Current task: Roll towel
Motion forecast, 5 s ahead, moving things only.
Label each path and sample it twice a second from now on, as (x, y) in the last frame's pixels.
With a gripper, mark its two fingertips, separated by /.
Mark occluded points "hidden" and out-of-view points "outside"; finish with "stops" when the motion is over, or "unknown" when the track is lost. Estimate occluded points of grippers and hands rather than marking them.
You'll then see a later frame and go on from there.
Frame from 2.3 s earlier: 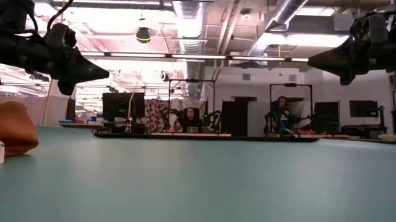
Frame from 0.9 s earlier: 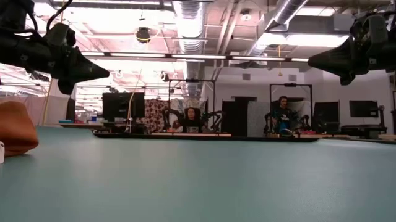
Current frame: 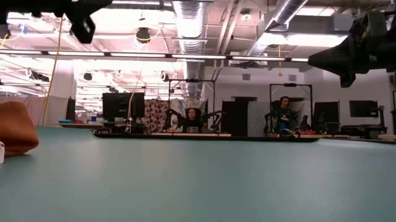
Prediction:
orange towel: (14, 129) (14, 129) (14, 129) (14, 130) (14, 131) (14, 132) (16, 132) (18, 133) (24, 115) (61, 91) (159, 103)
left gripper: (112, 2)/(111, 0) (28, 63)/(35, 61) outside outside outside outside outside outside (51, 60)/(56, 60) outside outside
right gripper: (308, 62)/(308, 60) (308, 65)/(308, 61) (308, 65)/(308, 61) (308, 65)/(308, 61) (308, 65)/(308, 61) (308, 65)/(308, 61) (308, 65)/(308, 61) (308, 65)/(308, 61) (309, 61)/(309, 58) (312, 46)/(314, 41) (317, 35)/(321, 29)

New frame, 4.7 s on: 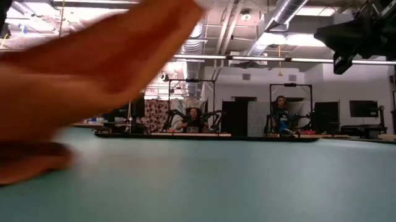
orange towel: (84, 83) (182, 109) (171, 106) (163, 105) (158, 104) (158, 104) (160, 103) (163, 103) (166, 102) (184, 91) (202, 80)
right gripper: (314, 36)/(317, 31) (317, 37)/(322, 31) (304, 46)/(311, 40) (247, 38)/(263, 31) (186, 33)/(184, 9) (199, 64)/(184, 57) (204, 71)/(192, 65) (209, 79)/(200, 72) (213, 86)/(207, 80) (221, 57)/(217, 52) (229, 27)/(226, 24)

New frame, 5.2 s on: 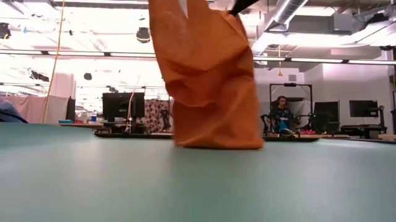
orange towel: (209, 75) (234, 81) (259, 86) (273, 87) (311, 96) (324, 110) (328, 122) (329, 121) stops
left gripper: outside outside outside (183, 49)/(185, 48) (198, 76)/(201, 74) (218, 86)/(222, 82) (236, 102)/(243, 96) (244, 134)/(254, 131) (242, 135)/(252, 132) (241, 136)/(250, 134) (236, 141)/(241, 139)
right gripper: (232, 15)/(230, 12) (247, 13)/(244, 11) (261, 11)/(258, 9) (274, 6)/(270, 5) (323, 12)/(318, 10) (359, 43)/(353, 40) (384, 73)/(378, 69) (386, 72)/(380, 68) (386, 69)/(379, 65) (385, 66)/(379, 62) (384, 62)/(377, 59)

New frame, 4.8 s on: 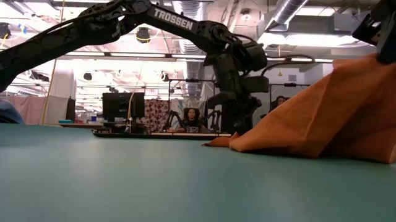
orange towel: (331, 120) (305, 116) (266, 110) (226, 86) (241, 79) (251, 100) (286, 122) (283, 132) (279, 143) (278, 146) (278, 146)
left gripper: (240, 137)/(248, 135) (227, 111)/(232, 110) (214, 66)/(218, 65) (192, 6)/(196, 5) (193, 25)/(196, 23) (187, 55)/(191, 53) (155, 127)/(159, 126) (184, 116)/(188, 114) (214, 104)/(217, 102) (227, 126)/(236, 123) (228, 142)/(240, 141)
right gripper: (385, 64)/(379, 60) (369, 72)/(363, 69) (345, 84)/(340, 81) (295, 50)/(291, 48) (281, 24)/(277, 22) (287, 38)/(283, 37) (313, 74)/(308, 71) (323, 99)/(317, 96) (333, 124)/(327, 121) (337, 133)/(330, 129) (338, 133)/(332, 130)

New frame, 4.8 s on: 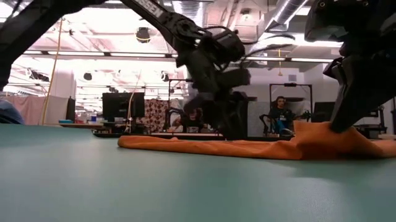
orange towel: (278, 146) (278, 147) (276, 145) (266, 139) (221, 125) (193, 120) (188, 118) (186, 115) stops
left gripper: (232, 141)/(244, 139) (223, 144)/(236, 143) (223, 137)/(230, 136) (187, 119)/(190, 118) (123, 87)/(128, 87) (103, 63)/(109, 63) (104, 52)/(110, 52) (108, 45)/(114, 45) (111, 40)/(117, 40) (113, 41)/(119, 40) (117, 41)/(123, 40)
right gripper: (337, 133)/(330, 129) (340, 134)/(334, 131) (339, 134)/(333, 130) (337, 133)/(331, 129) (343, 133)/(336, 128) (350, 88)/(333, 89) (352, 93)/(335, 95) (352, 112)/(339, 114) (359, 136)/(347, 136) (368, 151)/(356, 150) (363, 149)/(358, 147)

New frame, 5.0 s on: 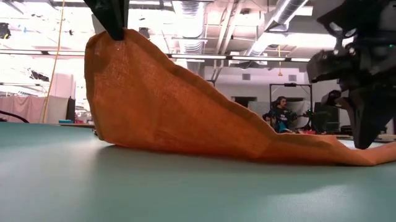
orange towel: (187, 113) (184, 110) (184, 110) (190, 111) (195, 112) (199, 113) (199, 115) (198, 118) stops
left gripper: (117, 41)/(123, 40) (107, 35)/(113, 35) (107, 35)/(113, 34) (109, 35)/(115, 34) (110, 35)/(116, 34) (112, 34)/(117, 34) (113, 34)/(119, 33) (114, 34)/(120, 33) (115, 34)/(121, 33) stops
right gripper: (363, 149)/(358, 147) (377, 115)/(370, 112) (361, 137)/(348, 135) (362, 135)/(352, 133) (363, 133)/(356, 131) (365, 131)/(359, 128) (374, 124)/(358, 123) (384, 117)/(357, 118) (389, 125)/(359, 124) (393, 142)/(362, 138) (395, 157)/(365, 149)

